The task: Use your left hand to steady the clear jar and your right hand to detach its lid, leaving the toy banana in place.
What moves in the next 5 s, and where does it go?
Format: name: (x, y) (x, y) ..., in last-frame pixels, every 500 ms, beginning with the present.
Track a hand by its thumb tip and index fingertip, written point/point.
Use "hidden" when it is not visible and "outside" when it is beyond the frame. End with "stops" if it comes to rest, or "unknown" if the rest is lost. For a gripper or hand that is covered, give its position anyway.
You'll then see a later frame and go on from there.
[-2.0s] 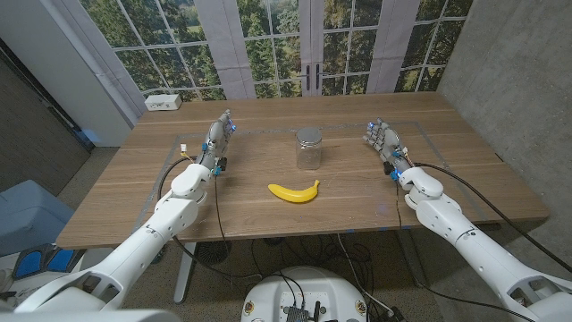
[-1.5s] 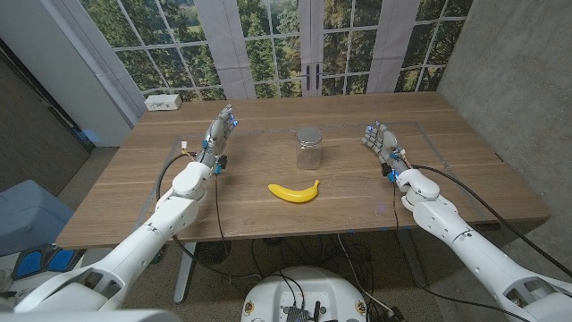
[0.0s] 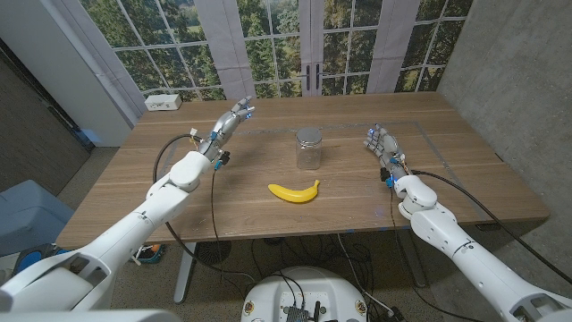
left robot hand: (252, 115)/(249, 98) (261, 116)/(259, 99) (269, 119)/(268, 101) (275, 126)/(274, 104) (281, 136)/(281, 111) (285, 144)/(288, 119) (289, 148)/(294, 124) (293, 150)/(299, 127) (296, 153)/(301, 129) (298, 155)/(302, 132) (299, 155)/(304, 134)

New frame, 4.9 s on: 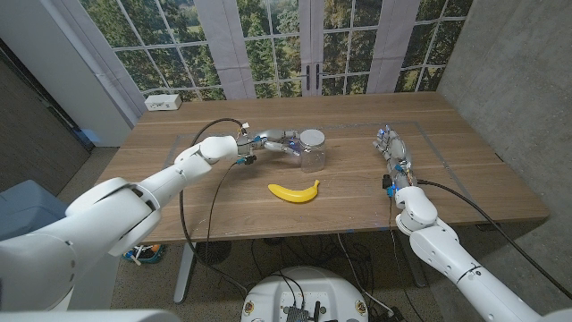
left robot hand: (299, 155)/(304, 133) (300, 157)/(303, 135) (301, 157)/(302, 135) (302, 153)/(301, 134) (307, 151)/(302, 132) (307, 148)/(299, 128) (312, 153)/(305, 133) (314, 154)/(308, 135) (316, 153)/(310, 136) (317, 157)/(311, 139) (315, 160)/(310, 141)
right robot hand: (374, 143)/(379, 131) (373, 142)/(378, 131) (372, 141)/(377, 129) (374, 141)/(379, 129) (379, 141)/(385, 129) (382, 140)/(388, 128) (384, 140)/(391, 128) (385, 139)/(391, 127) (385, 138)/(391, 126) (382, 136)/(383, 120) (377, 132)/(371, 117)

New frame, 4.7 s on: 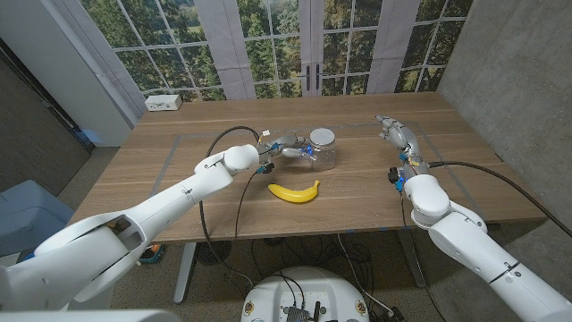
right robot hand: (380, 135)/(377, 117) (374, 131)/(366, 117) (362, 128)/(357, 120) (350, 125)/(348, 122) (340, 123)/(336, 125) (331, 124)/(328, 126) (325, 127)/(321, 129) (320, 131)/(319, 130) (315, 135)/(318, 131) (312, 137)/(318, 131) (314, 140)/(321, 130)

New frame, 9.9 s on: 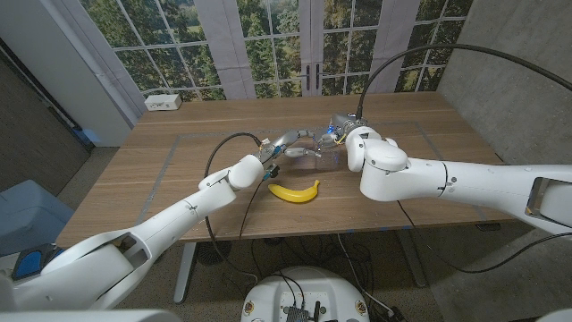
right robot hand: (319, 145)/(327, 129) (319, 148)/(323, 129) (324, 150)/(322, 131) (322, 149)/(322, 124) (320, 148)/(322, 117) (318, 146)/(326, 117) (317, 143)/(333, 120) (316, 139)/(338, 121) (315, 130)/(333, 107) (314, 130)/(330, 106) (313, 131)/(328, 111)

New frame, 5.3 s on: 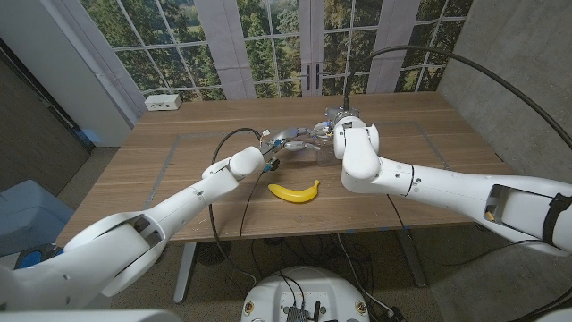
right robot hand: (315, 134)/(326, 118) (316, 136)/(322, 122) (323, 139)/(317, 123) (330, 140)/(321, 123) (328, 140)/(319, 125) (325, 140)/(317, 126) (318, 140)/(314, 124) (314, 135)/(319, 111) (316, 137)/(319, 116) (318, 140)/(318, 122) (320, 142)/(318, 127)

